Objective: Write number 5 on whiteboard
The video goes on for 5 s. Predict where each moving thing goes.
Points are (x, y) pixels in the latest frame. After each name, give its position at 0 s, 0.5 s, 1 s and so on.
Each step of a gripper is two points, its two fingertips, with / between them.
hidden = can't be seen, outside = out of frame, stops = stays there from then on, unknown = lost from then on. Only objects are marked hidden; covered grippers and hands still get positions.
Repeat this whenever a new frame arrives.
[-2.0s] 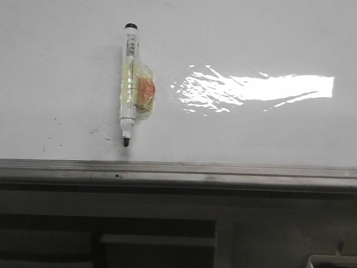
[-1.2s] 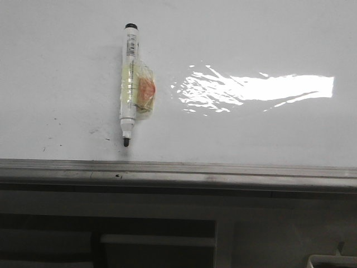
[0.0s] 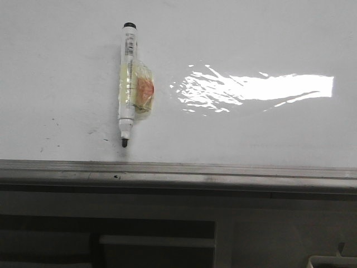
white marker with taped red magnet: (131, 85) (131, 85) (131, 85) (131, 85) (132, 81) (137, 68) (143, 63) (149, 54) (164, 47) (171, 47) (172, 50)
left gripper: outside outside (129, 82)/(94, 95) (143, 112)/(110, 124) (139, 121)/(114, 127) (133, 117)/(114, 109) (117, 127)/(103, 93) (120, 121)/(107, 78) (137, 116)/(120, 68) (148, 118)/(131, 63) (153, 123)/(139, 62)
right gripper: outside outside outside outside outside outside (250, 90)/(262, 33) (202, 57)/(218, 22) (152, 54)/(175, 27) (141, 65)/(162, 39) (154, 80)/(167, 53)

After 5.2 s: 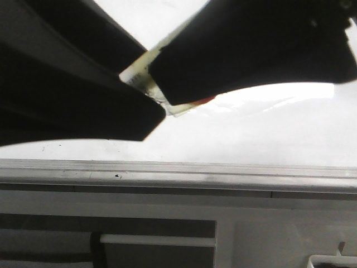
white marker with taped red magnet: (173, 51) (219, 23) (259, 1) (250, 4) (272, 13) (279, 21) (280, 40) (298, 51) (316, 67) (292, 53) (276, 9)
right gripper: (160, 86)/(168, 59) outside outside (240, 9)/(245, 2) (256, 23)/(261, 12) (262, 31)/(267, 19) (263, 51)/(267, 39) (282, 61)/(286, 49) (300, 77)/(304, 63) (277, 62)/(282, 50) (261, 18)/(266, 7)

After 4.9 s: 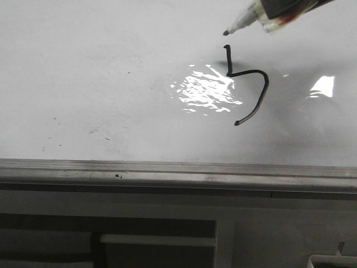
white marker with taped red magnet: (279, 4) (278, 18) (281, 22) (279, 23) (291, 21) (309, 18) (305, 11) (287, 2) (220, 15) (206, 19) (198, 31)
left gripper: outside outside outside outside outside outside outside (96, 33)/(73, 3) (196, 74)/(165, 32) (197, 79)/(165, 36) (196, 102)/(165, 55)
right gripper: (266, 11)/(270, 2) (263, 27)/(268, 16) (265, 31)/(269, 19) (263, 32)/(268, 20) (275, 30)/(279, 18) (293, 26)/(297, 15) (295, 21)/(300, 8) (287, 14)/(293, 0) (221, 39)/(223, 12) (206, 41)/(211, 14) (200, 56)/(204, 26)

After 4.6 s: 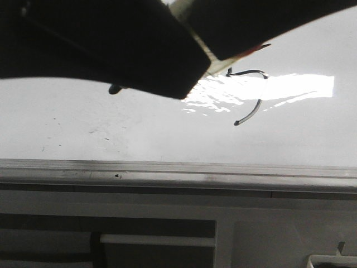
white marker with taped red magnet: (203, 20) (197, 34) (191, 45) (182, 41) (168, 20) (165, 33) (167, 55) (157, 46) (159, 47) (165, 56) (167, 63)
left gripper: (197, 80)/(165, 36) (195, 108)/(165, 60) (193, 132)/(165, 79) (188, 128)/(163, 80) (177, 94)/(156, 69) (182, 89)/(161, 94) (184, 103)/(165, 109) (176, 92)/(160, 99) (179, 92)/(163, 99) (184, 90)/(157, 98) (198, 66)/(147, 82)
right gripper: (204, 42)/(209, 14) (199, 60)/(203, 29) (195, 74)/(197, 42) (200, 64)/(203, 36) (226, 10)/(234, 0) outside outside outside outside outside outside

